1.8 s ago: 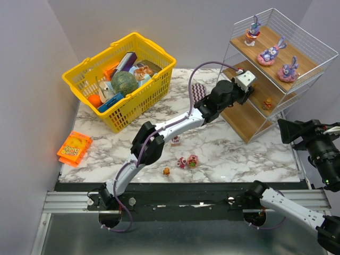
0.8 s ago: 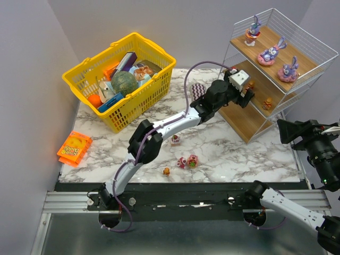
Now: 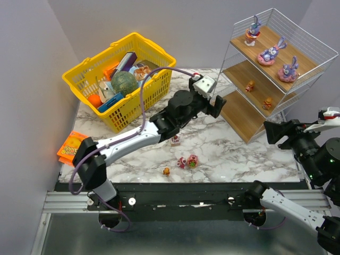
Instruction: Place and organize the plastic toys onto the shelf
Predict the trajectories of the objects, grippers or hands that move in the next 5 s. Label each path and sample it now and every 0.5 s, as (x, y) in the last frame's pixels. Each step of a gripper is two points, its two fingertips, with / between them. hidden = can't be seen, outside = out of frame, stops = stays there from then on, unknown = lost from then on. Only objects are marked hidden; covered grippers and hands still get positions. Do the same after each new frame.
robot's left gripper: (209, 88)/(225, 100) (171, 148)/(187, 157) (158, 166)/(175, 170) (158, 170)/(172, 175) (161, 170)/(173, 175) (165, 171)/(171, 173) (169, 164)/(175, 167) (193, 118)/(199, 121) (223, 89)/(228, 93) (229, 80)/(234, 84) (229, 77)/(234, 81)
robot's right gripper: (265, 121)/(280, 121) (232, 126)/(245, 124) (230, 126)/(243, 125) (230, 128)/(243, 126) (230, 128)/(242, 127) (230, 129)/(243, 127) (230, 129)/(243, 127) (240, 121)/(254, 121) (257, 115)/(273, 117) (265, 116)/(280, 119) (272, 122)/(286, 125)

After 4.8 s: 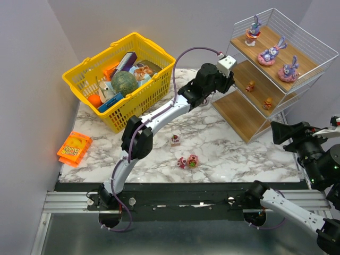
robot's left gripper: (228, 78)/(233, 81) (231, 75)/(235, 79) (232, 75)/(237, 78) (233, 74)/(237, 78) (233, 73)/(238, 76) (233, 72)/(238, 75) (231, 72)/(237, 76) (225, 72)/(237, 81) (205, 86)/(220, 97) (172, 100)/(190, 108) (147, 131)/(165, 135)
robot's right gripper: (273, 121)/(287, 124) (270, 123)/(284, 127) (272, 124)/(286, 128) (274, 125)/(288, 129) (274, 125)/(288, 129) (274, 126)/(288, 130) (276, 127)/(290, 131) (277, 128)/(291, 132) (270, 131)/(284, 134) (231, 137)/(245, 136) (196, 160)/(207, 155)

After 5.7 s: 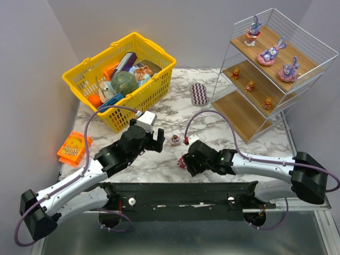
robot's right gripper: (188, 169)/(197, 163) (186, 163)/(192, 158) (195, 158)/(201, 155) (214, 137)/(220, 136) (237, 130)/(243, 129) (243, 131)/(249, 131) (244, 131)/(250, 131) (245, 130)/(251, 130) (244, 128)/(253, 128) (239, 127)/(249, 127) (215, 127)/(224, 124)

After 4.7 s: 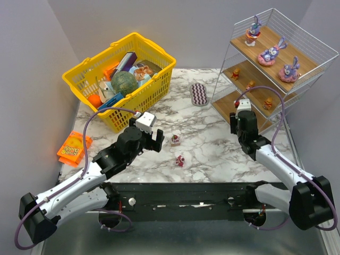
robot's right gripper: (234, 123)/(244, 122) (202, 132)/(212, 127) (176, 157)/(187, 150) (175, 162)/(185, 155) (179, 161)/(184, 158) (187, 154)/(191, 151) (214, 128)/(218, 125) (228, 124)/(231, 120) (226, 123)/(230, 120) (231, 120)/(235, 117) (233, 121)/(238, 118)

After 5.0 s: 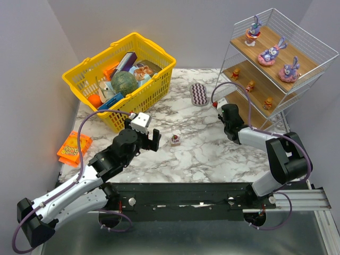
robot's right gripper: (233, 121)/(238, 118) (235, 120)/(241, 117) (235, 120)/(242, 116) (236, 116)/(244, 112) (235, 113)/(244, 109) (235, 120)/(243, 117) (238, 120)/(244, 117) (238, 116)/(240, 115) (238, 116)/(240, 115) (237, 116)/(239, 115) (234, 117)/(235, 116)

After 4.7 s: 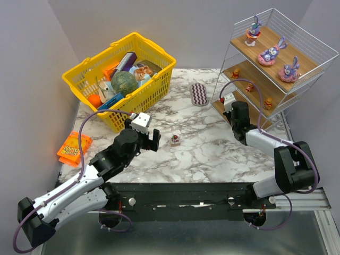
robot's right gripper: (236, 116)/(238, 115) (233, 117)/(235, 116) (233, 117)/(236, 115) (233, 117)/(238, 114) (229, 118)/(229, 118) (230, 120)/(230, 120) (231, 120)/(231, 120) (232, 122)/(232, 122) (234, 122)/(234, 122) (235, 123)/(235, 123) (216, 121)/(216, 121)

